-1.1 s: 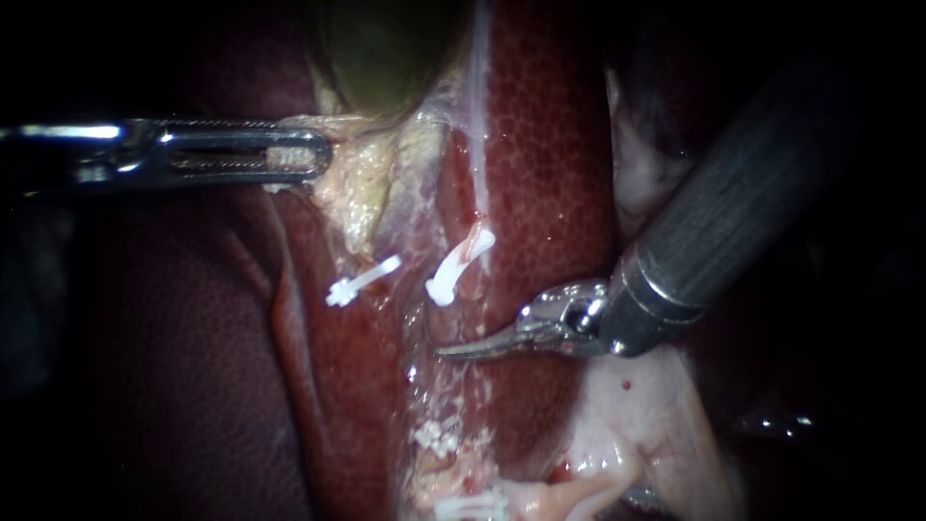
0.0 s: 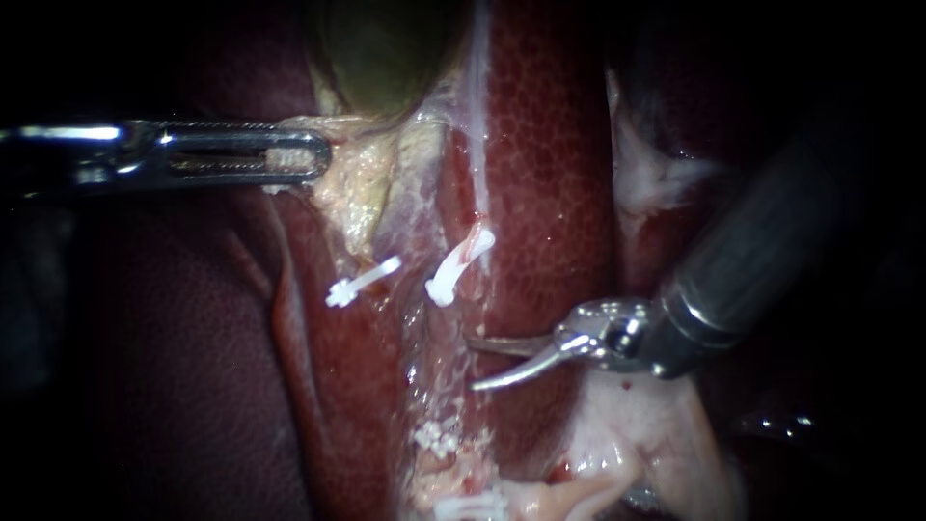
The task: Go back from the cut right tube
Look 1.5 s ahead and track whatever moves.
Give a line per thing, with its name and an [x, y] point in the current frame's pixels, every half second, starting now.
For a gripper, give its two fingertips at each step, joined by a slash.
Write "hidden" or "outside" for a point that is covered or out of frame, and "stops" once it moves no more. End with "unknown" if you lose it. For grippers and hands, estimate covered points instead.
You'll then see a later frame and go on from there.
green gallbladder with pale neck: [376, 104] [378, 105] [386, 112] [395, 119]
white surgical clip: [362, 281] [366, 283] [396, 289] [433, 294]
left gripper: [331, 151]/[327, 164] [336, 152]/[331, 165] [370, 178]/[366, 190] [409, 213]/[405, 224]
right gripper: [467, 342]/[472, 386] [536, 287]/[544, 352] [554, 260]/[565, 332] [553, 259]/[563, 331]

